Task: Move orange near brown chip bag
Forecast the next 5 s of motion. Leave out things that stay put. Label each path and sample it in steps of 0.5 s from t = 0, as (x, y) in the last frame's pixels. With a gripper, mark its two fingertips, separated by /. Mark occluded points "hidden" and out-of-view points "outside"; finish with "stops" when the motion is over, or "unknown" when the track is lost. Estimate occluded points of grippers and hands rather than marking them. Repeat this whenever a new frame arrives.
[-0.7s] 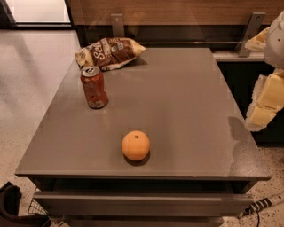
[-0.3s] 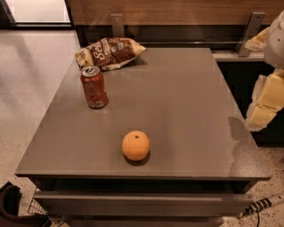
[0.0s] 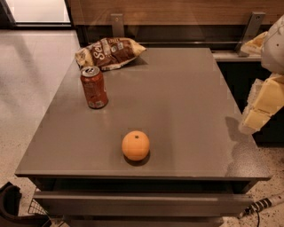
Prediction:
orange: (136, 145) (136, 145) (136, 145) (136, 145) (136, 145) (136, 145) (136, 145) (136, 145) (135, 145) (134, 145) (138, 135)
robot gripper: (241, 49)/(243, 130) (215, 66)/(214, 144) (189, 78)/(188, 154) (166, 86)/(165, 160) (159, 92)/(157, 164) (153, 100)/(150, 171) (141, 112)/(138, 176) (130, 124)/(128, 169) (126, 131)/(124, 160) (124, 132)/(123, 159) (128, 122)/(127, 148)

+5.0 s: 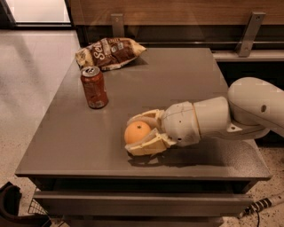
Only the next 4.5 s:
orange: (138, 135) (152, 100) (163, 73) (169, 58) (170, 57) (170, 55) (170, 57) (169, 60) (169, 63) (169, 63)
robot gripper: (128, 122)/(127, 148) (144, 89)/(142, 110) (156, 64)/(153, 81) (163, 49)/(160, 63) (164, 49)/(160, 60) (164, 48)/(160, 57) (164, 50)/(160, 59) (164, 53)/(159, 62) (163, 57)/(158, 66) (163, 57)/(158, 66)

